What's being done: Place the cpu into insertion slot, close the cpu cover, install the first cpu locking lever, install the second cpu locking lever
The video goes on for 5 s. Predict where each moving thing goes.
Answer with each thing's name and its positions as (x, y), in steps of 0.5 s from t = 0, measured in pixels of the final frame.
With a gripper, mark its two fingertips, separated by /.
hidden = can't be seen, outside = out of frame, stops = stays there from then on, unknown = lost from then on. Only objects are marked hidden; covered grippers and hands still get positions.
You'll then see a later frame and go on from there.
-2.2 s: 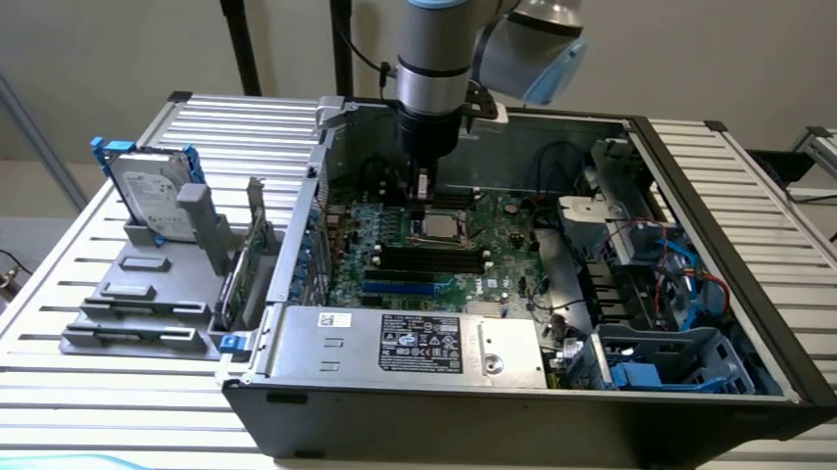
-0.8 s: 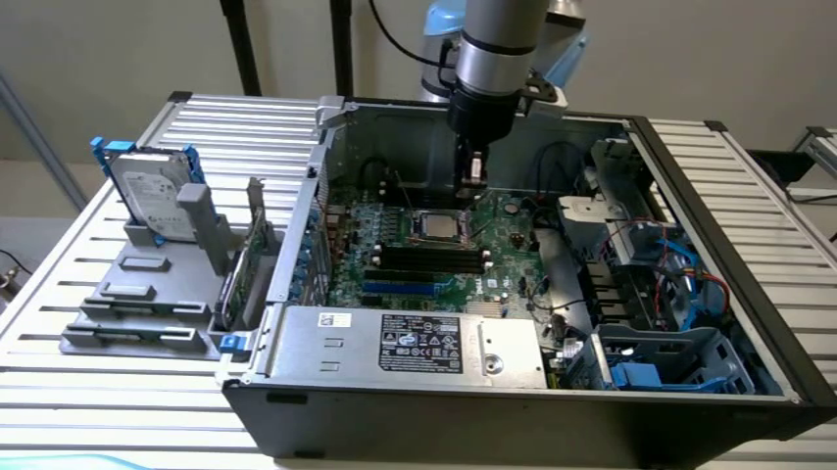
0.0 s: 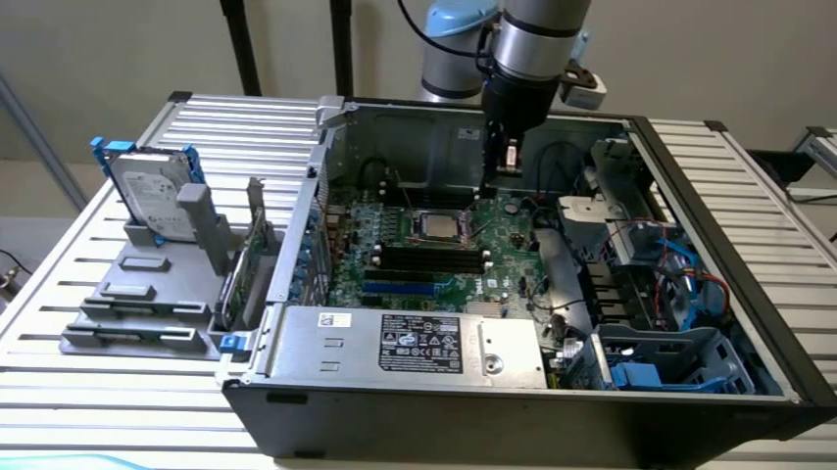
first metal cpu locking lever: (483, 227) (483, 227) (483, 227) (483, 227) (483, 227) (483, 227) (483, 227) (482, 227) (479, 225) (472, 221) (466, 219)
gripper: (487, 198)/(487, 198) (503, 198)/(503, 198) (508, 199)/(507, 199) (508, 200)/(508, 200) (508, 202)/(508, 202) (507, 207)/(507, 207) (503, 208)/(503, 208) (501, 210)/(501, 210) (495, 211)/(495, 211) (487, 211)/(487, 211) (476, 211)/(476, 211)

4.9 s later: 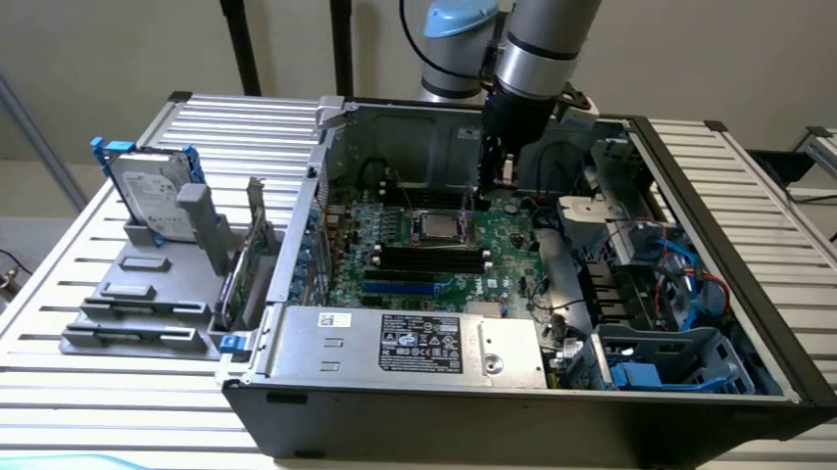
first metal cpu locking lever: (467, 219) (461, 218) (456, 219) (452, 221) (449, 223) (447, 225) (444, 228) stops
gripper: (478, 211)/(478, 211) (468, 211)/(468, 211) (457, 212)/(457, 212) (446, 213)/(446, 213) (436, 214)/(436, 214) (428, 215)/(428, 215) (422, 216)/(422, 215) (420, 218)/(420, 218) stops

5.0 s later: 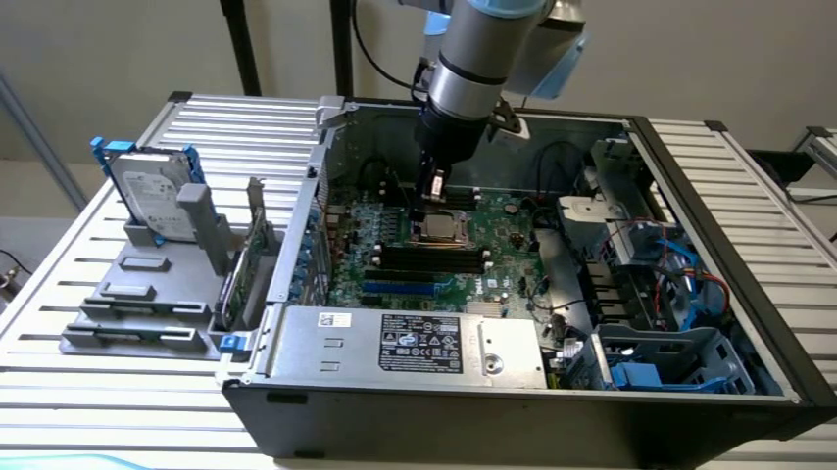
gripper: (415, 221)/(415, 220) (414, 223)/(415, 223) (414, 227)/(414, 227) (414, 230)/(414, 229) (413, 232)/(413, 232) (413, 233)/(413, 233) (412, 229)/(412, 228) (404, 226)/(404, 226) (394, 225)/(394, 225) stops

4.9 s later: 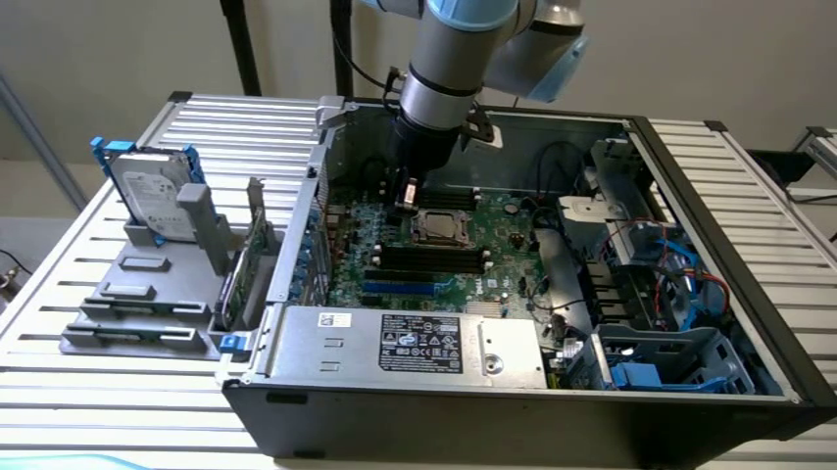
gripper: (392, 225)/(392, 225) (392, 225)/(392, 225) (388, 224)/(389, 224) (386, 219)/(386, 219) (385, 213)/(385, 213) (385, 208)/(385, 208) (385, 203)/(385, 203) (384, 199)/(384, 199) (383, 194)/(383, 194) (382, 190)/(383, 190) (383, 187)/(383, 186)

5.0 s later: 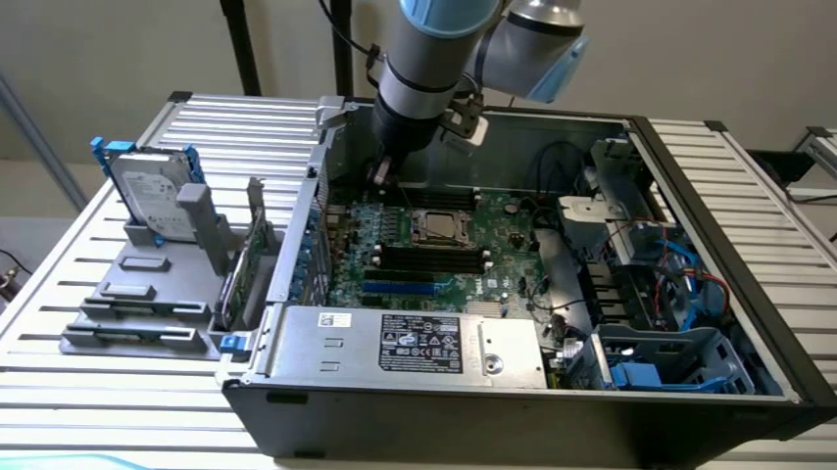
second metal cpu locking lever: (404, 192) (404, 192) (405, 192) (406, 191) (409, 190) (414, 190) (426, 193) (431, 195) stops
gripper: (383, 187)/(383, 186) (385, 185)/(385, 184) (387, 183)/(387, 183) (388, 180)/(389, 179) (390, 177)/(390, 177) (401, 178)/(401, 177) (417, 178)/(417, 178) (420, 179)/(420, 179) (419, 183)/(419, 183) (419, 189)/(419, 189) (418, 195)/(418, 194)

